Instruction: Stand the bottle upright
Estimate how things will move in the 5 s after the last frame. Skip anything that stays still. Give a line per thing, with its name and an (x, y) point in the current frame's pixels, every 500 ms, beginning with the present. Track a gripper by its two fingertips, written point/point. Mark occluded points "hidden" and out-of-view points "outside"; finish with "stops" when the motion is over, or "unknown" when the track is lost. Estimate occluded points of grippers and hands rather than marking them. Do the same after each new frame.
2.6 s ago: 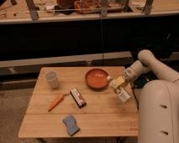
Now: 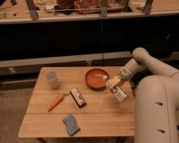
clear plastic bottle with white cap: (115, 89) (110, 89) (109, 90) (109, 91) (110, 91) (110, 91) (109, 93) (108, 95) (107, 96) (106, 97) (105, 99)
robot's right gripper: (111, 89)/(111, 89) (106, 89)/(105, 89) (105, 90)/(104, 91) (105, 91)/(104, 92) (106, 91)/(106, 92) (108, 91)/(108, 93) (106, 92)/(106, 94) (104, 96)/(104, 98) (105, 97)/(105, 99) (104, 98)/(104, 100) (102, 99)/(102, 101)

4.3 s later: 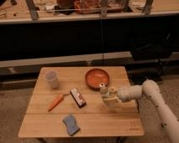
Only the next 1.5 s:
robot's right gripper: (104, 97)/(104, 99) (103, 99)/(103, 101) (101, 98)/(101, 100) (101, 97)/(100, 99)

